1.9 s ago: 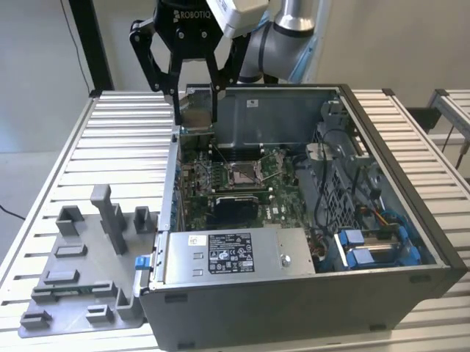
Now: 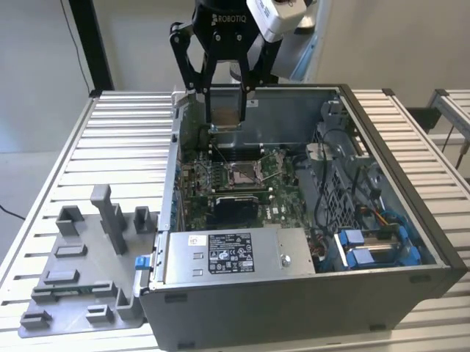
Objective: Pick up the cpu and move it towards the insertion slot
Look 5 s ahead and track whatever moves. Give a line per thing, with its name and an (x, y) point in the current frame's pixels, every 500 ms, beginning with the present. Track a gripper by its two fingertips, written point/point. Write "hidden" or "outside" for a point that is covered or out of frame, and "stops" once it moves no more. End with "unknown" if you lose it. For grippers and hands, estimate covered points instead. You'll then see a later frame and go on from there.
square CPU chip: (225, 119) (231, 118) (236, 117) (240, 115) (240, 113) (240, 107) (239, 99) (239, 93) (241, 89) (243, 90) (246, 92)
gripper: (284, 141)/(284, 141) (289, 139)/(289, 139) (294, 137)/(294, 137) (295, 136)/(295, 136) (294, 134)/(294, 134) (287, 124)/(287, 124) (280, 116)/(280, 116) (276, 110)/(276, 110) stops

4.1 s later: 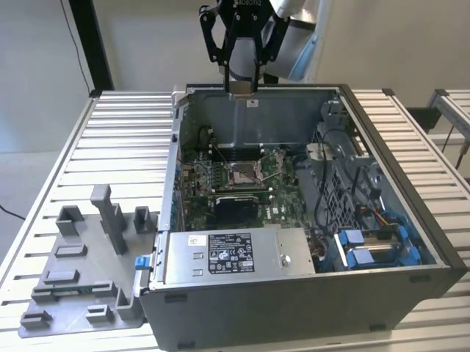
square CPU chip: (241, 89) (244, 91) (247, 93) (247, 94) stops
gripper: (276, 105)/(276, 105) (278, 106)/(278, 106) (278, 107)/(278, 107) (274, 107)/(274, 107) (271, 107)/(271, 107) (271, 108)/(271, 108) (271, 111)/(271, 111) (268, 111)/(268, 111) (263, 107)/(263, 107) stops

